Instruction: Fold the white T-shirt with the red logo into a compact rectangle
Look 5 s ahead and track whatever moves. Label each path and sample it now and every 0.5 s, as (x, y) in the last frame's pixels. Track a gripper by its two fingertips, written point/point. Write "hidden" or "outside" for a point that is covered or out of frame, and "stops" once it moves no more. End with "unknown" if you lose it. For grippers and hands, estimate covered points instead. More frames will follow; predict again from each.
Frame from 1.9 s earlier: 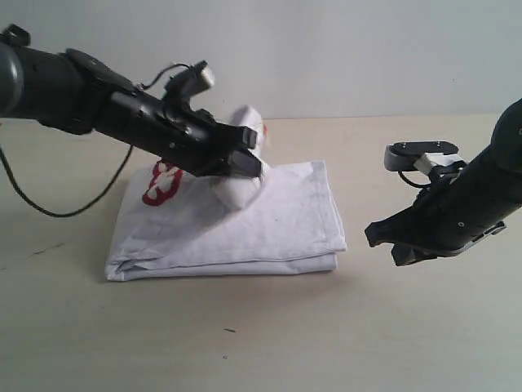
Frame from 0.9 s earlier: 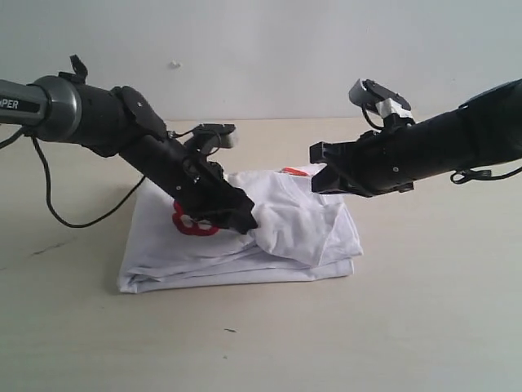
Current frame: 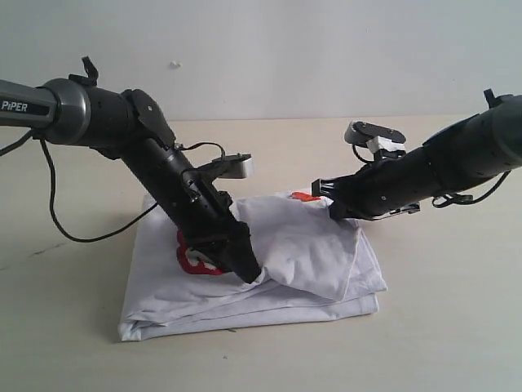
robot's left gripper: (237, 272)/(257, 282) (230, 225)/(250, 233) (207, 224)/(229, 232) (174, 210)/(197, 212) (146, 294)/(172, 295) (140, 283)/(167, 287) (148, 220)/(160, 222) (107, 146)/(108, 146) (27, 171)/(28, 171) outside outside
robot's right gripper: (332, 216)/(333, 216) (284, 221)/(284, 221) (303, 292)/(303, 292) (299, 259)/(300, 259) (336, 263)/(336, 263) (343, 302)/(343, 302) (347, 270)/(347, 270) (383, 188)/(383, 188) (444, 159)/(444, 159) (490, 138)/(490, 138) (490, 138)/(491, 138)

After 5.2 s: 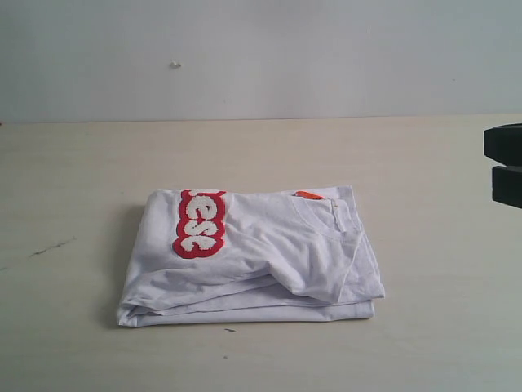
robot's right gripper: (490, 138)/(491, 138) (490, 138)/(491, 138) (490, 138)/(491, 138) (490, 138)/(491, 138) (490, 138)/(491, 138) (490, 138)/(491, 138) outside outside outside outside outside

